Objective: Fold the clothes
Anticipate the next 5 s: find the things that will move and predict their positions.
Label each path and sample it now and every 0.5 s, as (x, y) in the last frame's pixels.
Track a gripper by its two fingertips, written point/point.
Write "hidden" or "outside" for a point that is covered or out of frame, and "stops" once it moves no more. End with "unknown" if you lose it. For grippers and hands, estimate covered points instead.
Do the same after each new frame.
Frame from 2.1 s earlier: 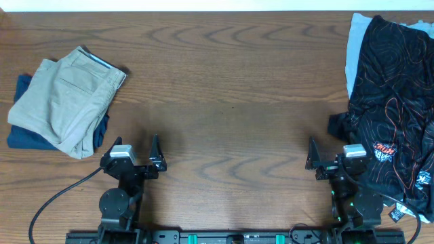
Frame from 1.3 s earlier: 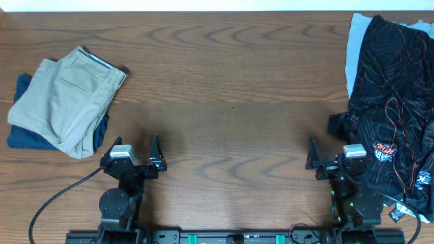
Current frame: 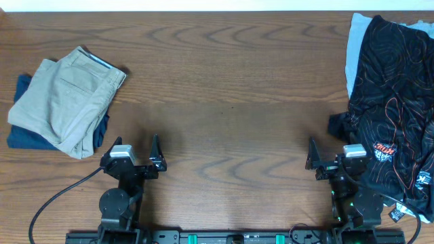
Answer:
black patterned jersey: (393, 115) (393, 115) (393, 115) (393, 115) (393, 115) (393, 115) (392, 114) (380, 117) (350, 131) (340, 144) (340, 144)
robot's left gripper: (121, 137)/(155, 136) (121, 137)/(155, 136) (124, 138)/(158, 137) (128, 150)/(163, 149) (133, 149)/(166, 145) (134, 150)/(167, 146) (134, 150)/(167, 146) (134, 150)/(167, 146) (134, 150)/(167, 146) (150, 154)/(179, 144) (187, 171)/(216, 165)
robot's right gripper: (311, 137)/(348, 134) (311, 137)/(348, 134) (310, 138)/(345, 136) (310, 130)/(345, 130) (307, 113)/(341, 112) (320, 122)/(348, 124) (340, 130)/(340, 130) (301, 94)/(301, 94) (227, 115)/(231, 110) (271, 113)/(306, 107) (308, 117)/(345, 120)

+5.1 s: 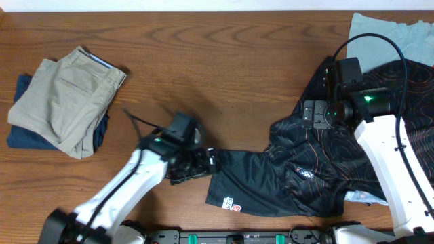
black patterned jersey: (340, 144) (342, 144) (304, 130) (285, 125) (278, 123) (277, 123) (277, 123) (277, 123) (277, 123) (277, 123) (263, 118)
robot's left gripper: (194, 175)/(222, 169) (241, 187)/(251, 186) (175, 116)/(176, 116) (146, 134)/(173, 118) (197, 150)/(222, 144) (192, 132)/(193, 132) (126, 86)/(128, 84) (174, 129)/(193, 123) (200, 144)/(218, 141) (201, 140)/(216, 137) (188, 131)/(189, 131)
robot's right gripper: (309, 117)/(346, 121) (309, 118)/(346, 122) (316, 120)/(353, 125) (316, 120)/(353, 125) (316, 122)/(354, 127) (316, 123)/(354, 127) (316, 121)/(354, 126) (316, 122)/(354, 127) stops

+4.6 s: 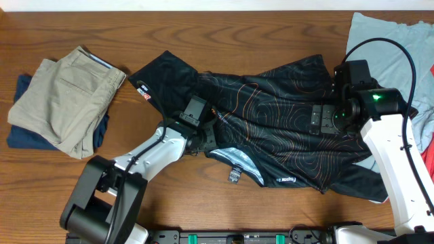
black patterned jersey: (277, 123) (260, 117) (243, 110) (243, 110) (243, 110) (239, 113) (236, 114) (236, 114) (235, 114) stops
robot's left gripper: (202, 141)/(215, 139) (172, 112)/(172, 112) (127, 117)/(153, 101) (178, 153)/(204, 145) (204, 149)/(215, 146) (189, 154)/(190, 154) (154, 154)/(173, 143) (168, 165)/(190, 155) (189, 155)/(194, 153) (171, 170)/(172, 170) (142, 157)/(143, 156)
robot's right gripper: (316, 125)/(354, 129) (316, 125)/(354, 130) (316, 125)/(354, 129) (316, 125)/(354, 130) (316, 126)/(354, 130) (316, 127)/(354, 131) (316, 127)/(354, 131) (316, 127)/(354, 131) (316, 127)/(354, 132) (316, 129)/(354, 134) (316, 136)/(351, 144)

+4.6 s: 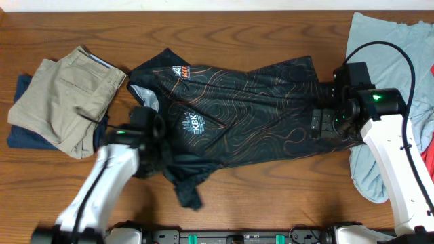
light blue garment: (391, 100) (391, 100) (391, 100) (391, 100) (391, 100) (397, 99) (406, 99) stops
robot's left gripper: (163, 161)/(164, 161) (141, 158)/(142, 158) stops
robot's right gripper: (316, 131)/(354, 136) (312, 142)/(346, 151) (302, 163)/(333, 177) (338, 123)/(338, 123) (349, 129)/(349, 129) (396, 136)/(396, 136) (405, 115)/(408, 118) (329, 133)/(344, 144) (307, 166)/(331, 186) (304, 156)/(318, 173) (294, 146)/(300, 153)

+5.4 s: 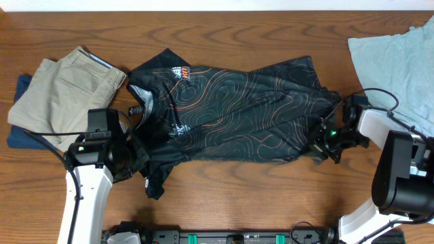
black patterned jersey: (230, 115) (231, 117) (231, 115) (232, 106) (233, 96) (235, 94) (244, 106) (253, 94) (227, 26) (248, 41) (260, 92)
robot's left gripper: (142, 158)/(142, 158) (142, 158)/(142, 158) (142, 158)/(142, 158) (142, 158)/(142, 158) (130, 123)/(130, 123) (100, 77)/(101, 77) (86, 65)/(87, 64) (131, 3)/(132, 3) outside (138, 46)/(138, 46) (166, 141)/(166, 141)
robot's right gripper: (302, 154)/(302, 154) (322, 159)/(336, 167) (325, 160)/(342, 169) (333, 159)/(333, 159) (352, 123)/(352, 123) (412, 73)/(412, 73) outside (409, 11)/(409, 11) outside (421, 49)/(421, 49) (374, 135)/(374, 135)

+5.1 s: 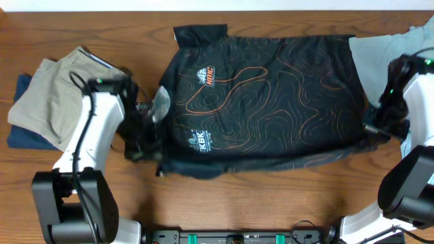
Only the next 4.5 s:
black patterned jersey: (262, 103) (261, 99) (260, 95) (260, 93) stops
robot's left gripper: (166, 160)/(167, 160) (162, 167)/(163, 166) (163, 120)/(164, 119) (157, 119)/(175, 110) (166, 139)/(188, 134) (159, 150)/(183, 146) (175, 146)/(176, 146) (154, 81)/(177, 73) (141, 127)/(168, 118) (143, 131)/(166, 119)
robot's right gripper: (370, 146)/(370, 146) (369, 155)/(369, 155) (369, 120)/(369, 120) (350, 104)/(367, 114) (341, 134)/(355, 141) (340, 137)/(354, 145) (340, 138)/(354, 145) (340, 137)/(354, 145) (341, 134)/(364, 146) (352, 135)/(370, 149)

